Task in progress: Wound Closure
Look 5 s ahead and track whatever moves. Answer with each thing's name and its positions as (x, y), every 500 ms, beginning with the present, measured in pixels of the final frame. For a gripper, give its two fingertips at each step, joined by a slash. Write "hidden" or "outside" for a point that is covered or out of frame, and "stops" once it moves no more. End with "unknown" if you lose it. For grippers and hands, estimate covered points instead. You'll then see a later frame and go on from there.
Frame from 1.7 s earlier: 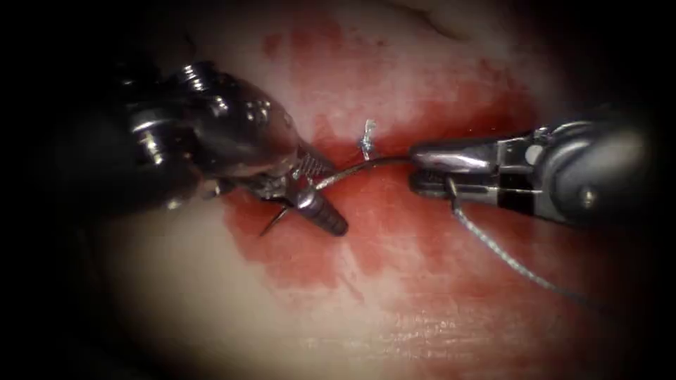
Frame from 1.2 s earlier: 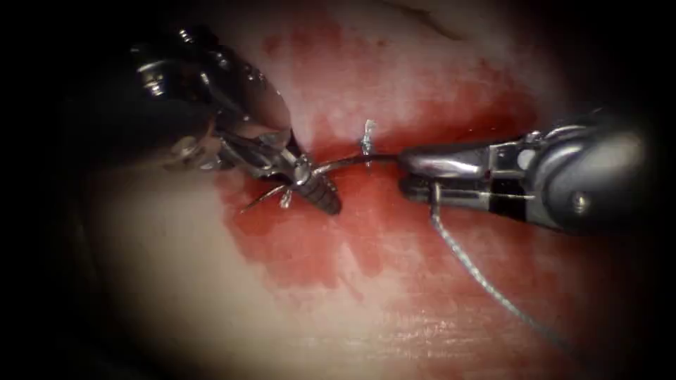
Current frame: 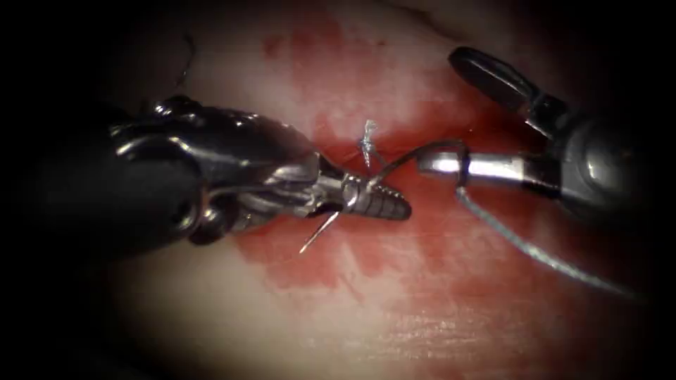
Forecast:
curved suture needle: (387, 177) (403, 168) (419, 158) (432, 148) (458, 139) (511, 140) (502, 103) (492, 65) (476, 51) (470, 46) (454, 59)
braided suture thread: (541, 255) (550, 234) (559, 212) (565, 199) (563, 201) hidden hidden (581, 141) (562, 134) (562, 138) (544, 154)
left gripper: (406, 205)/(410, 213) (425, 191)/(430, 201) (444, 178)/(450, 189) (455, 168)/(462, 181) (448, 155)/(460, 180) (433, 161)/(455, 225) (443, 169)/(462, 233) (453, 176)/(468, 241) (455, 184)/(470, 248) (453, 185)/(467, 249) (447, 184)/(462, 249)
right gripper: (451, 54)/(417, 161) (464, 42)/(421, 146) (476, 30)/(425, 130) (475, 30)/(427, 109) (469, 67)/(454, 95) (518, 75)/(511, 104) (489, 46)/(484, 76) (461, 18)/(457, 49) (449, 11)/(446, 37) (447, 8)/(444, 35) (431, 19)/(427, 46)

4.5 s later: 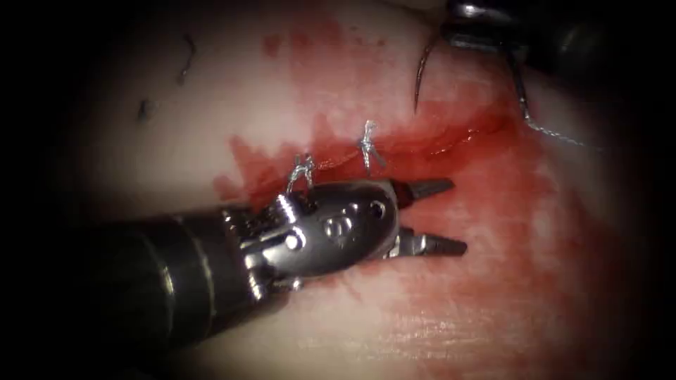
curved suture needle: (470, 46) (454, 59) (452, 65) (455, 114) (454, 144) (461, 130) (462, 125) (449, 130) (436, 135) (425, 143) (410, 146)
braided suture thread: (562, 138) (544, 154) (543, 169) (551, 234) (552, 270) (555, 243) (551, 218) (541, 213) (533, 209) (530, 196) (525, 135)
left gripper: (453, 185)/(467, 249) (447, 184)/(462, 249) (445, 185)/(458, 250) (441, 186)/(456, 251) (440, 189)/(456, 252) (436, 195)/(452, 255) (422, 197)/(436, 252) (413, 198)/(427, 253) (404, 199)/(418, 254) (396, 204)/(415, 257) (393, 208)/(414, 258)
right gripper: (447, 8)/(444, 35) (431, 19)/(427, 46) (431, 30)/(427, 55) (431, 82)/(425, 111) (430, 116)/(424, 145) (435, 97)/(430, 125) (433, 88)/(429, 113) (415, 92)/(414, 117) (398, 99)/(399, 123) (384, 108)/(387, 133) (373, 99)/(377, 122)

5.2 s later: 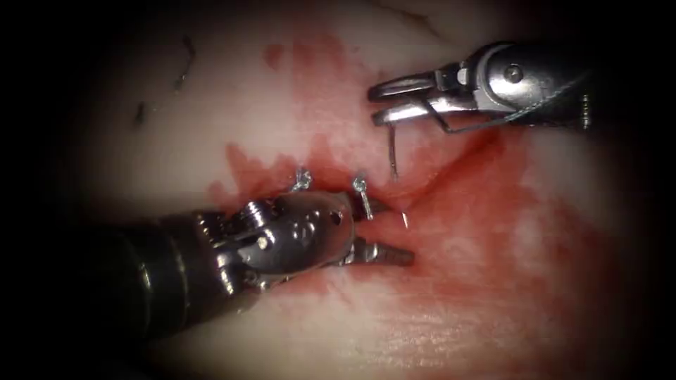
curved suture needle: (404, 148) (404, 198) (416, 224) (416, 146) (415, 143) (413, 140) (408, 146) (395, 116) (395, 118) (433, 184) (435, 224)
braided suture thread: (523, 111) (518, 93) (501, 106) (470, 25) (464, 24) (458, 22) (475, 27) (401, 15) (400, 18) (414, 61) (410, 85)
left gripper: (392, 209)/(413, 259) (387, 212)/(411, 260) (387, 210)/(411, 260) (393, 206)/(405, 266) (425, 195)/(426, 257) (457, 184)/(447, 248) (445, 177)/(445, 220) (437, 166)/(443, 188) (434, 159)/(439, 180) (478, 209)/(486, 227) (477, 234)/(485, 245)
right gripper: (369, 95)/(373, 118) (364, 137)/(370, 159) (375, 175)/(381, 198) (463, 74)/(489, 138) (484, 81)/(509, 147) (505, 88)/(529, 155) (487, 96)/(510, 163) (487, 95)/(507, 161) (485, 97)/(505, 165) (484, 100)/(505, 168) (481, 104)/(502, 171)

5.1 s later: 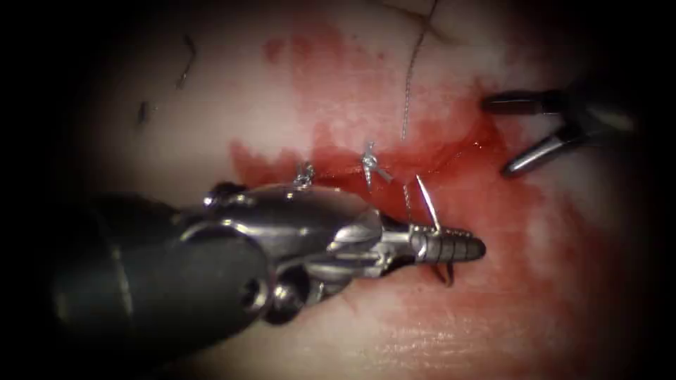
curved suture needle: (435, 232) (469, 172) (491, 98) (480, 100) (461, 103) (446, 106) (440, 107) (437, 106) (447, 107) (475, 116) (502, 125)
braided suture thread: (409, 90) (412, 66) (422, 57) (412, 62) (403, 64) (395, 66) (392, 68) (390, 66) (394, 62) (406, 58) (418, 54)
left gripper: (476, 239)/(485, 249) (514, 211)/(518, 233) (522, 187)/(519, 218) (504, 191)/(500, 220) (482, 195)/(478, 220) (463, 198)/(459, 220) (457, 199)/(453, 220) (456, 197)/(452, 218) (451, 189)/(450, 211) (437, 172)/(441, 196) (424, 155)/(432, 182)
right gripper: (481, 104)/(502, 172) (472, 115)/(500, 179) (480, 116)/(512, 181) (499, 103)/(516, 171) (491, 86)/(502, 139) (478, 72)/(484, 113) (444, 71)/(445, 111) (425, 68)/(423, 94) (432, 63)/(428, 78) (460, 58)/(458, 74) (488, 53)/(489, 70)

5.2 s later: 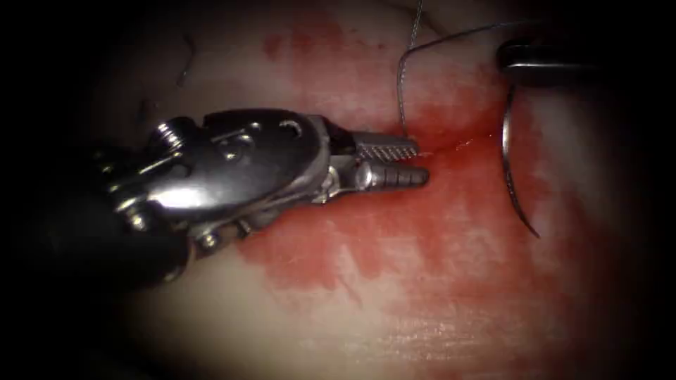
curved suture needle: (513, 129) (496, 139) (492, 131) (466, 87) (433, 70) (429, 72) (424, 73) (410, 83) (409, 95) (414, 103) (410, 103)
braided suture thread: (423, 53) (420, 58) (417, 79) (306, 217) (324, 243) (358, 234) (313, 225) (275, 196) (276, 191) (289, 140) (352, 88)
left gripper: (418, 149)/(429, 176) (413, 146)/(416, 154) (401, 138)/(402, 148) (401, 139)/(401, 148) (402, 144)/(401, 152) (411, 150)/(409, 158) (398, 153)/(395, 161) (395, 156)/(390, 165) (394, 153)/(385, 171) (388, 146)/(387, 169) (382, 148)/(390, 185)
right gripper: (500, 51)/(501, 69) (485, 60)/(487, 76) (488, 44)/(489, 64) (466, 6)/(465, 26) (433, 0)/(431, 7) (430, 0)/(427, 11) (424, 0)/(422, 11) (414, 4)/(410, 24) (411, 24)/(407, 49) (414, 42)/(410, 66) (413, 43)/(409, 67)

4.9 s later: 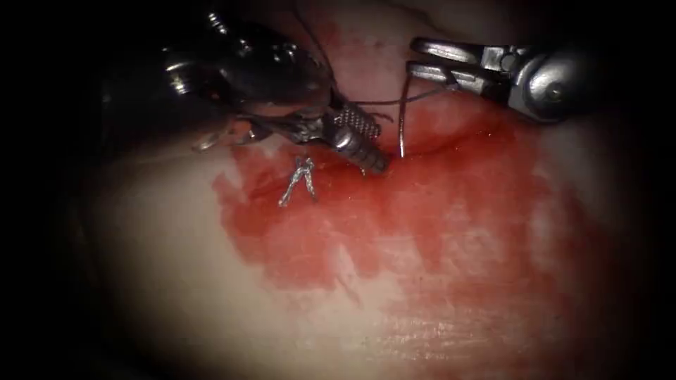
curved suture needle: (409, 103) (415, 99) (416, 103) (415, 117) (413, 127) (404, 109) (400, 112) (404, 128) (409, 146) (412, 168) (415, 190)
braided suture thread: (349, 90) (368, 79) (370, 82) (372, 90) (373, 99) (370, 92) (365, 92) (367, 102) (370, 112) (371, 117) (372, 121)
left gripper: (378, 133)/(387, 169) (397, 206)/(405, 248) (419, 231)/(426, 273) (413, 233)/(418, 274) (409, 236)/(414, 275) (416, 243)/(423, 284) (416, 240)/(425, 279) (409, 239)/(418, 278) (403, 238)/(411, 277) (398, 236)/(407, 274) (393, 234)/(402, 272)
right gripper: (411, 44)/(407, 69) (420, 36)/(416, 60) (418, 43)/(415, 68) (412, 51)/(409, 75) (404, 62)/(402, 86) (393, 37)/(391, 62) (382, 41)/(382, 64) (384, 59)/(384, 81) (387, 77)/(388, 98) (386, 94)/(387, 116) (385, 112)/(385, 133)

